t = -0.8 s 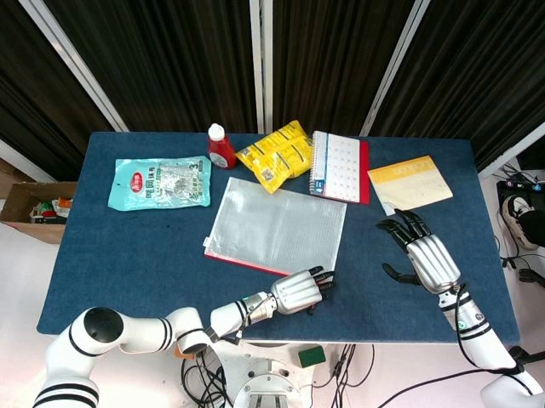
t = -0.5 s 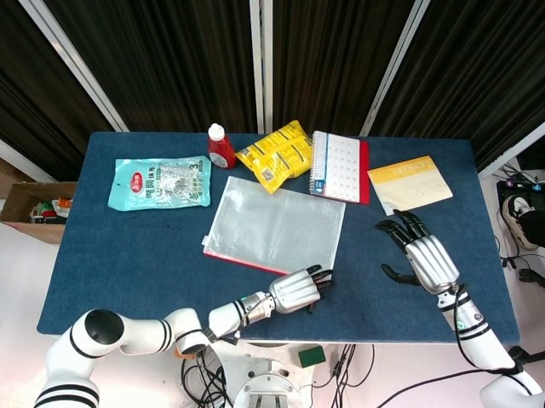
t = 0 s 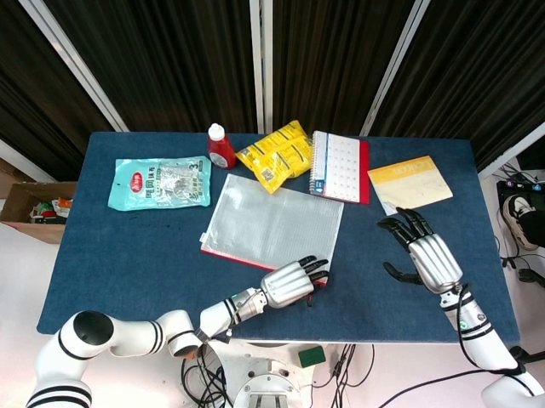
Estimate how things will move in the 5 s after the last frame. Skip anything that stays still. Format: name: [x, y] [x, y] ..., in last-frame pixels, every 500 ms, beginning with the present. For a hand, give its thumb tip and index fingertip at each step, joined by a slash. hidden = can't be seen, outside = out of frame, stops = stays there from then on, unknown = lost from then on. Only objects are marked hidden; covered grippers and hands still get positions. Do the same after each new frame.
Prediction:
clear mesh pouch with red zipper: [274, 228] [270, 228] [267, 225] [267, 224] [267, 224] [267, 224] [266, 224] [268, 225] [273, 224] [280, 223] [290, 223]
left robot hand: [311, 296]/[325, 284] [305, 279]/[307, 270] [295, 267]/[297, 260] [292, 259]/[295, 252] [290, 257]/[294, 250] [287, 256]/[290, 249] [281, 256]/[284, 250] [278, 256]/[281, 251] [278, 257]/[281, 252] [275, 257]/[278, 253] [259, 255]/[263, 251]
right robot hand: [384, 263]/[378, 224] [373, 264]/[362, 240] [329, 264]/[318, 246] [300, 258]/[291, 241] [295, 257]/[287, 243] [291, 256]/[285, 240] [287, 256]/[283, 242] [287, 255]/[285, 245] [291, 251]/[289, 242] [296, 245]/[295, 237] [305, 243]/[305, 236]

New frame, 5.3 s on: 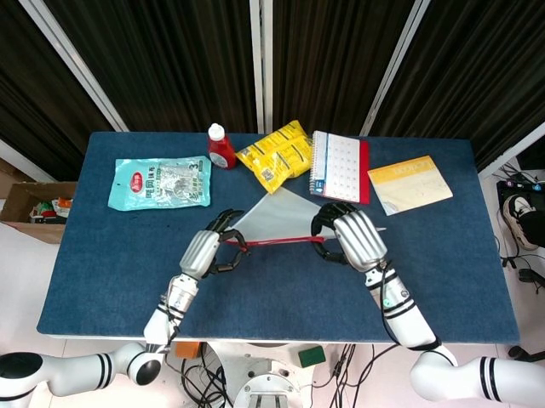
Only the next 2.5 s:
clear mesh pouch with red zipper: [294, 223] [288, 228] [284, 236] [282, 247] [293, 257] [299, 263]
left robot hand: [243, 252]/[246, 248] [208, 246]/[211, 242] [188, 245]/[190, 233] [175, 246]/[176, 218] [145, 239]/[141, 208] [112, 247]/[107, 213]
right robot hand: [314, 242]/[314, 235] [324, 246]/[324, 239] [321, 254]/[321, 247] [313, 267]/[312, 260] [336, 290]/[325, 267] [374, 308]/[353, 253]

